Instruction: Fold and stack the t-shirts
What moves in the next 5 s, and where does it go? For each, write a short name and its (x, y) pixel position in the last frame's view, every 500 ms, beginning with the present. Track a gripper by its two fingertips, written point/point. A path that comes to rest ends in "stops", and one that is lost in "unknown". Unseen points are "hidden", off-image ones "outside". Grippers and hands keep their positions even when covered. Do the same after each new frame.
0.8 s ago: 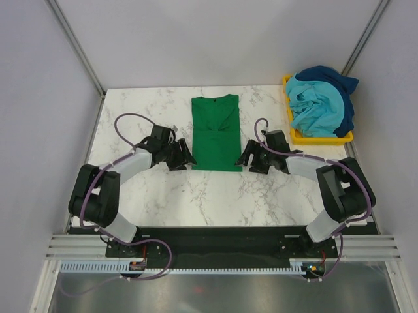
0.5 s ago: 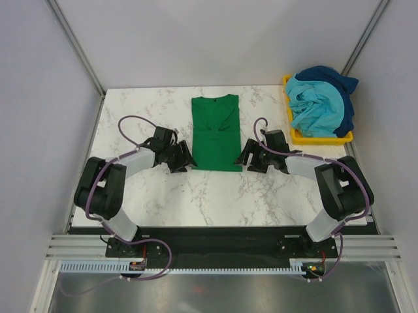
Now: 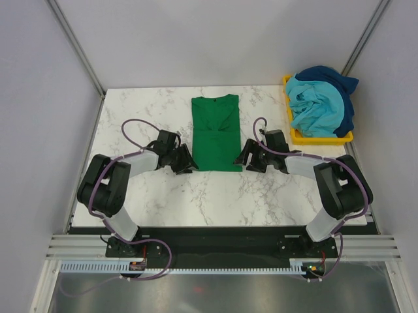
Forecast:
green t-shirt: (216, 133) (216, 133) (216, 134) (215, 151) (212, 161) (213, 157) (212, 156) (211, 154) (211, 154) (212, 153) (191, 142)
robot's left gripper: (192, 171)/(198, 168) (191, 171)/(197, 168) (195, 167)/(195, 167) (198, 186)/(198, 186) (193, 186)/(193, 186) (188, 164)/(188, 164) (186, 144)/(186, 144) (174, 144)/(185, 137) (178, 150)/(188, 145) (189, 144)/(189, 144) (171, 126)/(171, 126)
robot's right gripper: (234, 163)/(247, 168) (234, 166)/(243, 169) (238, 171)/(238, 171) (246, 183)/(246, 183) (249, 177)/(249, 177) (246, 152)/(246, 152) (235, 132)/(236, 132) (241, 140)/(256, 145) (229, 176)/(243, 177) (233, 181)/(245, 181) (232, 181)/(245, 180)

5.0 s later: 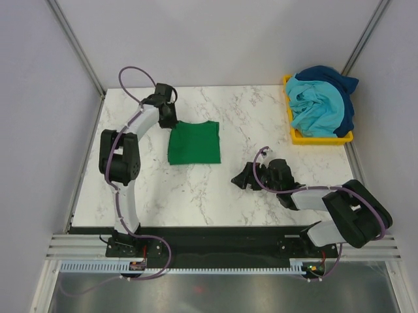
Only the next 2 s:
green t-shirt: (194, 143) (150, 127) (126, 111) (120, 104) (120, 104)
robot's left gripper: (174, 127)/(174, 127) (126, 115)/(126, 115) (112, 86)/(112, 86) (94, 85)/(112, 83) (115, 60)/(139, 56)

